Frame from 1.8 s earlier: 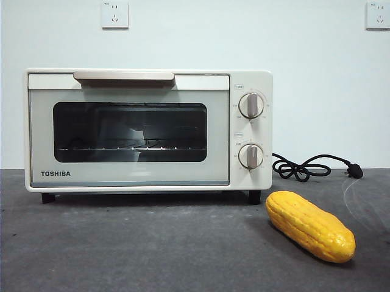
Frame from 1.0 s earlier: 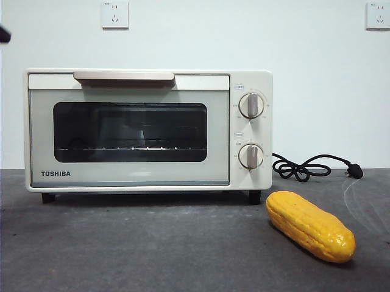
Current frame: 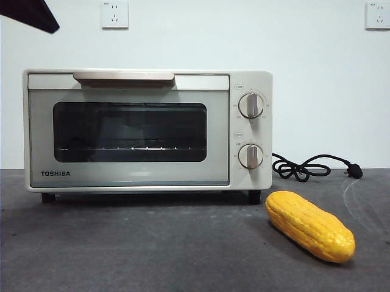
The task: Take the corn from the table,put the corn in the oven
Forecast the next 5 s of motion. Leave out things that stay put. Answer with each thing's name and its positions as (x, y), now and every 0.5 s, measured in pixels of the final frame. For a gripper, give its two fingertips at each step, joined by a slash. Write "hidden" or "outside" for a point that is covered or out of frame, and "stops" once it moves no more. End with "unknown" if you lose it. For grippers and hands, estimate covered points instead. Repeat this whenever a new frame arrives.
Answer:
yellow corn cob: (310, 226) (310, 226) (312, 226) (292, 171) (257, 87) hidden hidden hidden hidden (110, 29) (109, 80)
oven door with glass window: (129, 130) (129, 130) (129, 130) (129, 130) (129, 130) (129, 129) (125, 128) (120, 160) (116, 201) stops
left gripper: (53, 32)/(58, 28) (56, 44)/(61, 40) (59, 51)/(65, 47) (75, 44)/(80, 40) (100, 49)/(105, 46) (109, 73)/(114, 71) (103, 76)/(107, 73) (32, 157)/(38, 153) (41, 30)/(49, 26) outside outside
right gripper: outside outside (276, 206)/(325, 209) (266, 165)/(299, 163) (231, 77)/(267, 79) outside outside outside outside (93, 12)/(122, 26) (96, 82)/(117, 76)

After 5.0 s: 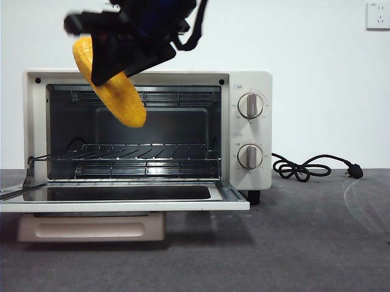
yellow corn cob: (109, 82) (115, 113) (124, 136) (136, 141) stops
right gripper: (96, 85)/(117, 78) (106, 118)/(123, 108) (117, 143)/(130, 129) (117, 151)/(132, 121) (96, 148)/(121, 105) (80, 109)/(115, 63) outside outside outside outside outside

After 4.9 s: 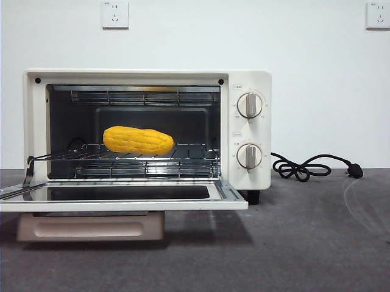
yellow corn cob: (138, 141) (140, 138) (142, 134) (146, 130) (146, 130) (147, 134) stops
oven door with glass window: (116, 201) (116, 191) (117, 172) (123, 129) (124, 128) (128, 129) stops

